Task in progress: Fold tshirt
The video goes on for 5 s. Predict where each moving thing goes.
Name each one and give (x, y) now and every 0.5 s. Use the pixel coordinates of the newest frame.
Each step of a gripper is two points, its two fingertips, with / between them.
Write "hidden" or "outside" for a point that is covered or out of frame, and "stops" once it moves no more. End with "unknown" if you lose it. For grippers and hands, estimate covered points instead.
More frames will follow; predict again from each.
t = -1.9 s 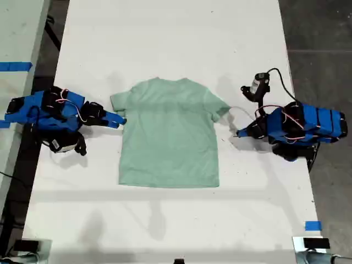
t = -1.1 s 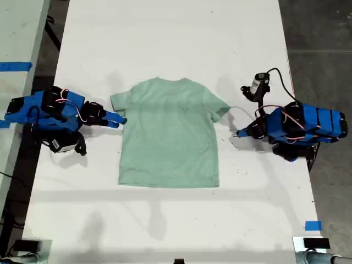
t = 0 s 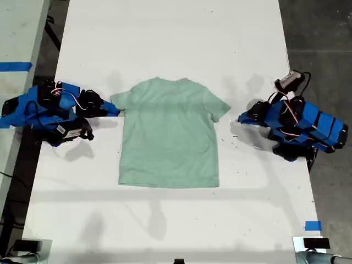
green t-shirt: (169, 132) (169, 132) (169, 132) (169, 132) (169, 132) (171, 132) (178, 129) (174, 132) stops
robot's left gripper: (116, 114)/(116, 113) (104, 81)/(105, 81) (104, 67)/(105, 67) (107, 71)/(122, 70) (107, 82)/(123, 82) (108, 84)/(124, 83) (109, 85)/(124, 84) (110, 86)/(125, 85) (112, 86)/(127, 85) (114, 90)/(128, 90) (118, 93)/(130, 94)
robot's right gripper: (243, 121)/(242, 120) (247, 109)/(247, 109) (241, 92)/(240, 92) (235, 90)/(222, 95) (232, 100)/(220, 107) (231, 101)/(229, 102) (232, 95)/(231, 95) (200, 97)/(200, 97) (191, 101)/(178, 107) (213, 86)/(203, 91) (220, 88)/(211, 92)

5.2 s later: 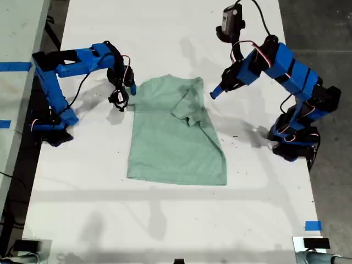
green t-shirt: (174, 133) (165, 127) (167, 128) stops
robot's left gripper: (122, 91)/(128, 91) (121, 83)/(122, 83) (155, 81)/(155, 81) (168, 93)/(181, 94) (159, 94)/(174, 96) (155, 133)/(170, 136) (149, 141)/(163, 141) (148, 144)/(162, 144) stops
robot's right gripper: (225, 88)/(216, 92) (230, 91)/(225, 93) (231, 92)/(230, 92) (231, 93)/(230, 93) (228, 105)/(222, 109) (223, 133)/(214, 140) (224, 152)/(213, 157) (221, 163)/(214, 165) (213, 166)/(212, 166) (219, 162)/(210, 165) (220, 163)/(209, 167)

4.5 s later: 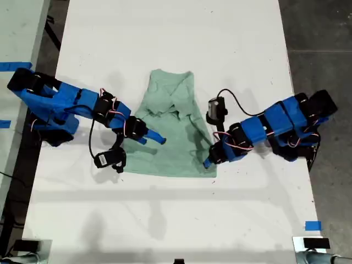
green t-shirt: (168, 129) (168, 129) (170, 130) (175, 133) (179, 136) (175, 134) (172, 133) stops
robot's left gripper: (147, 143)/(161, 144) (147, 143)/(161, 144) (147, 143)/(161, 144) (145, 143)/(159, 144) (145, 143)/(159, 144) (145, 143)/(159, 143) (142, 144)/(157, 143) (129, 167)/(145, 165) (127, 169)/(143, 172) (132, 173)/(148, 177) (134, 176)/(137, 176)
robot's right gripper: (219, 162)/(210, 165) (220, 163)/(209, 167) (214, 169)/(204, 172) (213, 170)/(212, 170) (222, 162)/(222, 162) (187, 168)/(186, 168) (192, 150)/(180, 156) (207, 142)/(197, 146) (216, 137)/(205, 141) (218, 137)/(208, 141) (221, 137)/(212, 141)

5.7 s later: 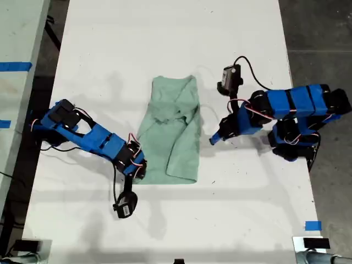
robot's left gripper: (137, 177)/(138, 177) (131, 172)/(144, 174) (134, 176)/(143, 177) (142, 180)/(142, 180) (136, 164)/(136, 164) (165, 167)/(173, 169) (154, 168)/(169, 172) (133, 166)/(145, 162) (141, 167)/(154, 164) (147, 167)/(160, 166) (151, 170)/(160, 170)
robot's right gripper: (224, 137)/(216, 140) (222, 140)/(214, 142) (224, 141)/(217, 143) (232, 142)/(226, 143) (231, 142)/(225, 143) (231, 142)/(225, 143) (230, 144)/(223, 146) (210, 156)/(197, 161) (188, 166)/(175, 171) (184, 170)/(172, 174) (182, 172)/(174, 176)

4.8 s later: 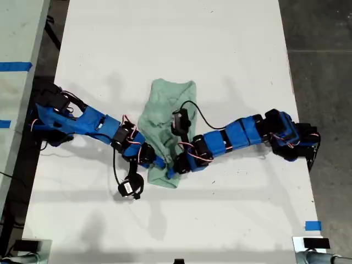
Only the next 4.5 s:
green t-shirt: (168, 130) (168, 131) (166, 136) (159, 143) (158, 140) (159, 134) (159, 130) stops
robot's left gripper: (150, 169)/(161, 169) (154, 172)/(160, 171) (155, 178)/(155, 178) (151, 188)/(152, 188) (153, 147)/(154, 147) (151, 126)/(157, 122) (131, 90)/(137, 79) (124, 105)/(125, 103) (120, 121)/(120, 121) (117, 128)/(122, 125)
robot's right gripper: (183, 171)/(171, 176) (179, 173)/(174, 175) (176, 177)/(175, 177) (176, 176)/(175, 176) (170, 141)/(169, 141) (173, 118)/(164, 122) (195, 79)/(186, 80) (229, 105)/(228, 105) (243, 133)/(243, 133) (239, 132)/(238, 133)

